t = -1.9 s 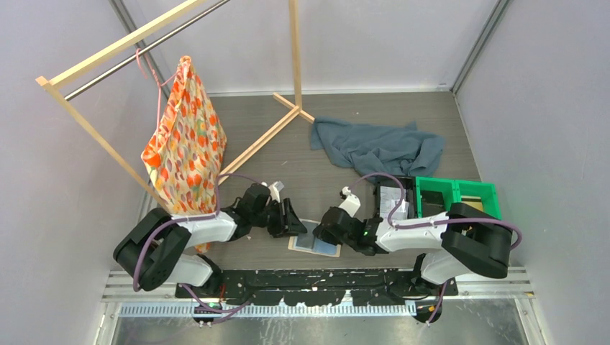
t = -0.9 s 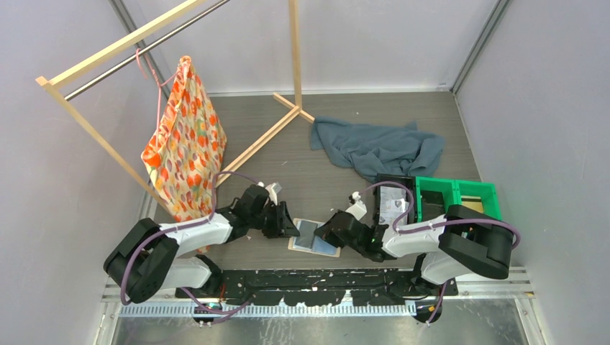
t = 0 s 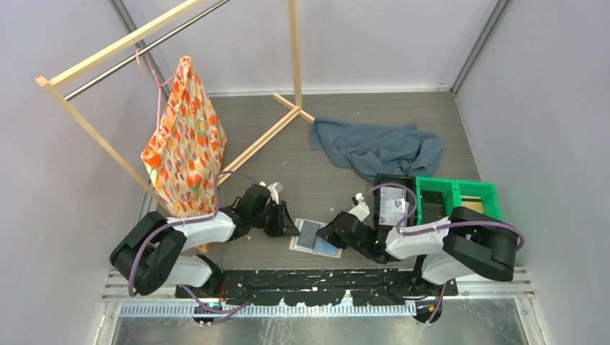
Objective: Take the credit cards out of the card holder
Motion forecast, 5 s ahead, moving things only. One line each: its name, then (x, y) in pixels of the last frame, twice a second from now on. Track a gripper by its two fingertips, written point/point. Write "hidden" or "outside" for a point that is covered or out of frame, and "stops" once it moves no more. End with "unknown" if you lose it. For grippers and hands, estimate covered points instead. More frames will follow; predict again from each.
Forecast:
black credit card: (308, 234) (308, 235) (308, 236) (307, 236) (307, 236) (311, 238) (316, 239) (320, 241) (318, 241) stops
robot's left gripper: (295, 233)/(299, 232) (301, 234)/(301, 233) (303, 230)/(304, 230) (304, 230)/(304, 230) (300, 233)/(301, 233) (301, 234)/(302, 234) (308, 236)/(311, 236) (310, 237)/(314, 236) (301, 234)/(305, 233) (294, 222)/(301, 221) (303, 237)/(310, 235)
robot's right gripper: (319, 232)/(319, 232) (319, 232)/(320, 232) (328, 233)/(329, 234) (330, 233)/(333, 234) (326, 232)/(329, 234) (316, 230)/(320, 232) (327, 227)/(331, 229) (332, 228)/(336, 230) (328, 231)/(333, 234) (322, 232)/(327, 234) (319, 230)/(324, 233)

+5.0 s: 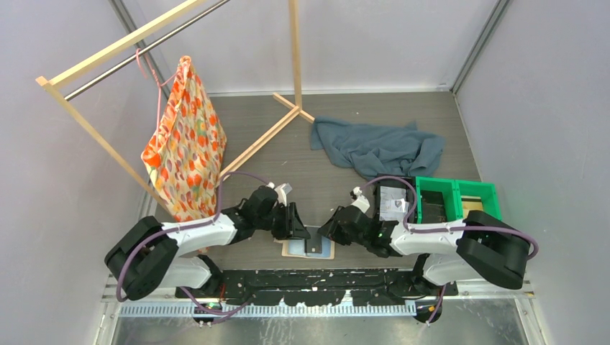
robot's left gripper: (303, 237)/(309, 235) (304, 238)/(309, 237) (306, 240)/(310, 238) (307, 240)/(309, 239) (304, 239)/(305, 239) (304, 241)/(306, 240) (301, 242)/(301, 241) (300, 242)/(305, 239) (305, 241)/(305, 241) (302, 242)/(302, 242) (295, 243)/(296, 243)

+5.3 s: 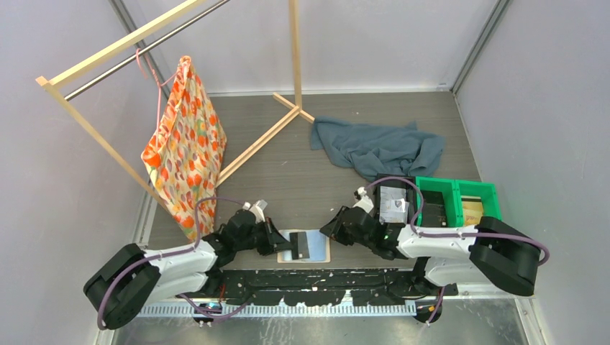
tan card holder with blue sleeves: (303, 246) (293, 247) (290, 249) (288, 249) (288, 248) (288, 246) (288, 244) (290, 242) (297, 239) stops
black credit card: (299, 245) (288, 245) (284, 248) (283, 247) (285, 246) (286, 244) (286, 241) (286, 239) (286, 237) (287, 236) (290, 228)
robot's left gripper: (292, 246)/(292, 246) (282, 245)/(283, 245) (276, 247)/(277, 247) (276, 248)/(276, 247) (277, 247)/(277, 246) (279, 241)/(280, 241) (280, 239)/(280, 239) (280, 238)/(280, 237) (280, 237)/(280, 237) (282, 235)/(282, 235) (284, 228)/(284, 227)
robot's right gripper: (321, 230)/(325, 232) (325, 227)/(330, 228) (324, 230)/(328, 232) (297, 235)/(302, 236) (296, 239)/(300, 240) (305, 228)/(310, 229) (320, 227)/(332, 232) (305, 233)/(308, 235) (319, 233)/(320, 233) (319, 230)/(319, 231) (328, 224)/(340, 229)

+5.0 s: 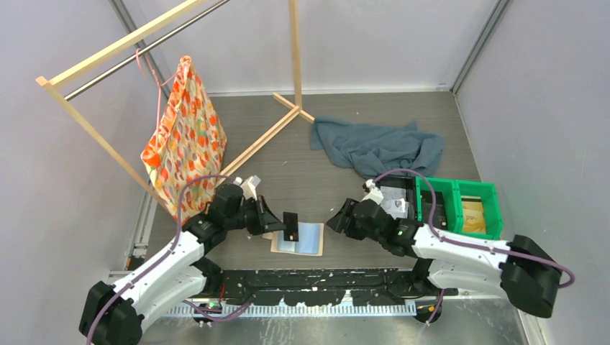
black credit card: (291, 227) (300, 221) (304, 221) (311, 217) (332, 201) hidden hidden hidden hidden hidden hidden
robot's left gripper: (284, 226)/(285, 226) (293, 221)/(294, 220) (298, 218)/(298, 218) (300, 219)/(300, 219) (286, 214)/(295, 211) (272, 215)/(284, 212) (273, 217)/(285, 214) (271, 221)/(283, 219) stops
robot's right gripper: (328, 223)/(340, 227) (313, 226)/(319, 227) (308, 226)/(311, 227) (309, 222)/(310, 222) (333, 204)/(333, 204) (421, 195)/(421, 196) (444, 194)/(444, 194) (428, 196)/(428, 197) (431, 196)/(431, 197) (432, 205)/(432, 206) (430, 208)/(430, 212)

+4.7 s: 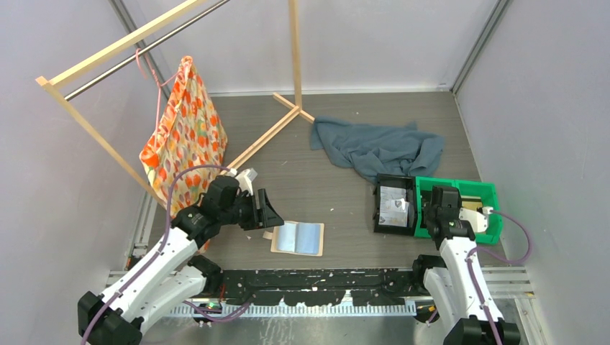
robot's left gripper: (271, 223)/(283, 221) (271, 225)/(284, 222) (280, 223)/(293, 220) (287, 224)/(299, 221) (283, 225)/(295, 221) (275, 226)/(287, 222) (281, 238)/(289, 233) (280, 238)/(286, 235) (281, 238)/(287, 235) (275, 237)/(281, 234) (266, 233)/(275, 230)
robot's right gripper: (430, 209)/(430, 210) (431, 203)/(431, 216) (438, 179)/(442, 205) (420, 165)/(432, 190) (359, 183)/(380, 197) (315, 222)/(336, 228) (313, 225)/(318, 227) (312, 228)/(315, 229) (304, 230)/(307, 231) (289, 233)/(294, 234) (315, 224)/(330, 229)

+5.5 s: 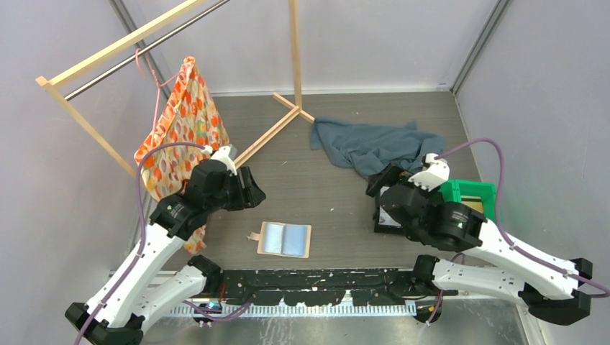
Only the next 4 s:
robot's left gripper: (248, 197)/(264, 194) (244, 198)/(260, 196) (241, 199)/(258, 196) (243, 201)/(259, 198) (244, 201)/(260, 199) (244, 201)/(260, 199) (246, 179)/(263, 177) (251, 154)/(268, 153) (252, 157)/(269, 155)
robot's right gripper: (371, 177)/(399, 190) (394, 178)/(423, 192) (395, 178)/(424, 192) (394, 179)/(423, 192) (393, 179)/(422, 192) (393, 178)/(422, 192) (399, 164)/(430, 177) (387, 133)/(423, 143) (385, 136)/(422, 145)

